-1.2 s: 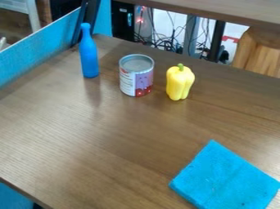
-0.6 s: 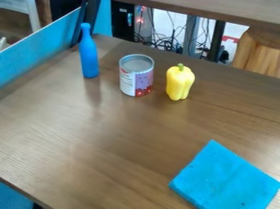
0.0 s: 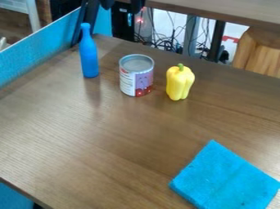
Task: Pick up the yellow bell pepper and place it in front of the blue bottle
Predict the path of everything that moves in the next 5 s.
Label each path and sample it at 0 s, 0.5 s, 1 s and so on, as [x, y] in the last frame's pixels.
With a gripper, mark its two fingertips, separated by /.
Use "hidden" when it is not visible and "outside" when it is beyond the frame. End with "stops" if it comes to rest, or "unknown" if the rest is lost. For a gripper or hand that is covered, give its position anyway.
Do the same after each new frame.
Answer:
yellow bell pepper: [180, 83] [180, 83] [180, 83] [179, 82] [178, 82] [177, 81] [169, 61] [135, 33] [88, 28] [70, 52] [67, 70]
black robot gripper: [107, 9]/[134, 14] [133, 30]/[159, 36] [156, 47]/[182, 55] [162, 54]/[180, 60] [167, 62]/[179, 66] [172, 69]/[178, 71] [165, 50]/[169, 51] [129, 20]/[133, 20] [80, 14]/[85, 13] [61, 41]/[66, 40] [59, 60]/[65, 60]

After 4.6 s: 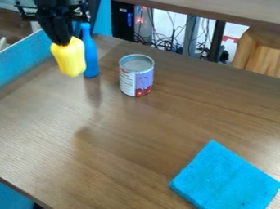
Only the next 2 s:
yellow bell pepper: [69, 56] [66, 74] [63, 80] [67, 85] [70, 88]
black robot gripper: [60, 45]/[66, 44] [59, 64]/[65, 63] [56, 69]/[62, 69] [63, 74]/[68, 74] [66, 77]/[72, 78]

